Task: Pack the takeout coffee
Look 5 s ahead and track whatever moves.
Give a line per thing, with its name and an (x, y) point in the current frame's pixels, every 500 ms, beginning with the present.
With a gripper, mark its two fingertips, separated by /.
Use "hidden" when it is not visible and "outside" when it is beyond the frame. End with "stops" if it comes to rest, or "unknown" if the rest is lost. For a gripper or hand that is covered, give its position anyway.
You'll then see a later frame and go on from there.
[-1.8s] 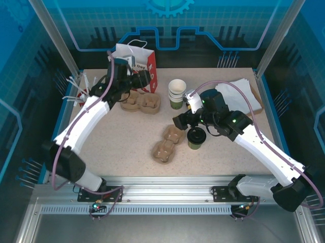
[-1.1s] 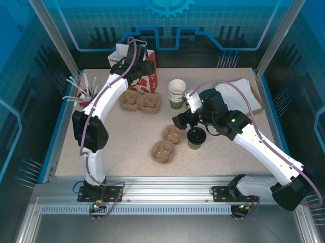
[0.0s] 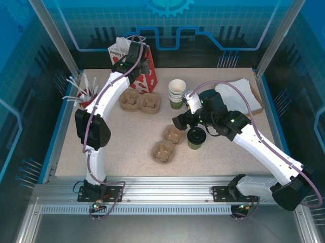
red and white paper bag: (135, 66) (134, 48) (121, 52) (126, 98) (122, 109) (120, 111) (120, 111) (120, 111) (122, 111) stops
robot's left gripper: (140, 64)/(140, 64) (133, 44)/(133, 44) (127, 50)/(127, 50) (122, 97)/(123, 97) (120, 114)/(120, 114) (128, 114)/(138, 116) (98, 95)/(113, 94) (105, 91)/(118, 87) (114, 100)/(125, 98) (120, 87)/(136, 90) (136, 102)/(149, 105)
robot's right gripper: (175, 118)/(188, 108) (175, 118)/(189, 108) (179, 114)/(194, 104) (182, 114)/(198, 103) (183, 116)/(198, 105) (180, 119)/(195, 109) (142, 137)/(153, 124) (138, 124)/(150, 115) (152, 111)/(165, 105) (167, 112)/(180, 105) (171, 117)/(185, 110)

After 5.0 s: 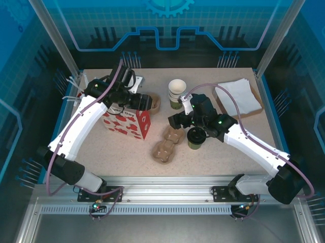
red and white paper bag: (124, 112) (125, 114) (131, 115) (136, 115) stops
robot's left gripper: (135, 102)/(149, 105) (149, 99)/(162, 100) (154, 91)/(166, 91) (158, 83)/(171, 86) (164, 127)/(176, 135) (165, 140)/(174, 145) (165, 142)/(173, 145) stops
robot's right gripper: (171, 117)/(185, 110) (173, 116)/(187, 109) (175, 117)/(189, 110) (180, 122)/(194, 114) (208, 112)/(225, 111) (204, 118)/(220, 116) stops

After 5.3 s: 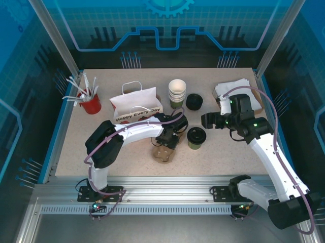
brown pulp cup carrier: (169, 143) (167, 142) (176, 129) (173, 110) (147, 85) (128, 67) (134, 77) (138, 87) (139, 94) (138, 97) (137, 101)
robot's left gripper: (165, 143)/(171, 146) (164, 142)/(170, 144) (171, 135)/(176, 139) (169, 96)/(174, 100) (130, 65)/(135, 69) (120, 67)/(126, 71) (129, 76)/(134, 81) (135, 86)/(139, 91) (136, 92)/(140, 97) (135, 95)/(138, 100) (133, 99)/(136, 104)
robot's right gripper: (204, 118)/(219, 116) (203, 118)/(219, 116) (207, 109)/(223, 106) (219, 98)/(238, 95) (174, 103)/(187, 100) (149, 101)/(157, 99) (156, 99)/(158, 98) (158, 98)/(160, 97) stops

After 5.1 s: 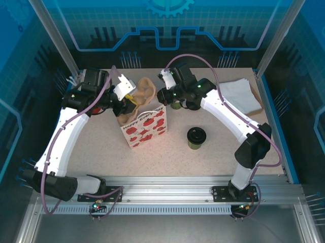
brown pulp cup carrier: (137, 102) (138, 106) (139, 108) (138, 108) (138, 109) (138, 109) (137, 109) (137, 109) (136, 111) (136, 112) (136, 113)
robot's left gripper: (133, 100)/(137, 105) (136, 105)/(139, 109) (136, 106)/(139, 111) (136, 107)/(139, 112) (135, 107)/(138, 112) (135, 107)/(138, 112) (134, 107)/(137, 112) (133, 108)/(136, 113) (132, 109)/(136, 114) (132, 111)/(136, 116) (132, 113)/(135, 117)
robot's right gripper: (158, 97)/(160, 97) (160, 96)/(161, 96) (161, 95)/(163, 94) (161, 96)/(164, 95) (162, 103)/(167, 101) (160, 104)/(165, 102) stops

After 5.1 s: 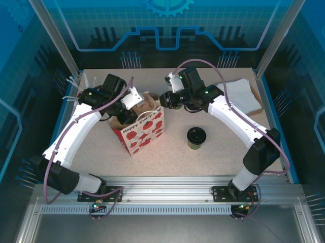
brown pulp cup carrier: (136, 113) (136, 114) (134, 115) (133, 114) (133, 115) (134, 115) (134, 116) (135, 118) (137, 120) (139, 123) (140, 126)
robot's left gripper: (132, 114)/(135, 118) (132, 115)/(135, 119) (131, 115)/(135, 119) (130, 115)/(134, 119) (130, 116)/(134, 121) (131, 117)/(135, 121) (133, 118)/(137, 122) (135, 120)/(139, 124) (137, 120)/(142, 125) (141, 122)/(146, 127) (142, 125)/(147, 130)
robot's right gripper: (160, 101)/(162, 101) (159, 101)/(162, 101) (155, 103)/(159, 102) (157, 101)/(159, 100) (156, 100)/(158, 99) (156, 100)/(159, 100) (155, 99)/(164, 97) (165, 97)/(175, 94) (168, 100)/(178, 98) stops

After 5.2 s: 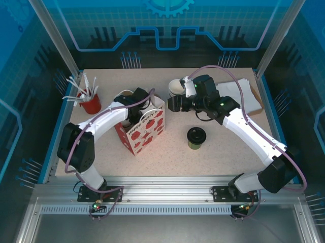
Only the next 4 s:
green coffee cup with black lid: (196, 138) (196, 138) (196, 138) (196, 138) (196, 138) (196, 138) (196, 138) (194, 140) (189, 142)
robot's left gripper: (142, 124)/(149, 129) (143, 127)/(150, 133) (144, 127)/(152, 133) (144, 125)/(154, 131) (142, 115)/(154, 123) (141, 95)/(154, 102) (142, 84)/(156, 91) (152, 95)/(165, 103) (160, 108)/(171, 118)
robot's right gripper: (169, 102)/(179, 100) (168, 103)/(179, 100) (168, 103)/(179, 101) (168, 104)/(179, 102) (168, 104)/(179, 102) (172, 102)/(183, 99) (199, 113)/(213, 112) (192, 129)/(204, 130) (180, 137)/(190, 137)

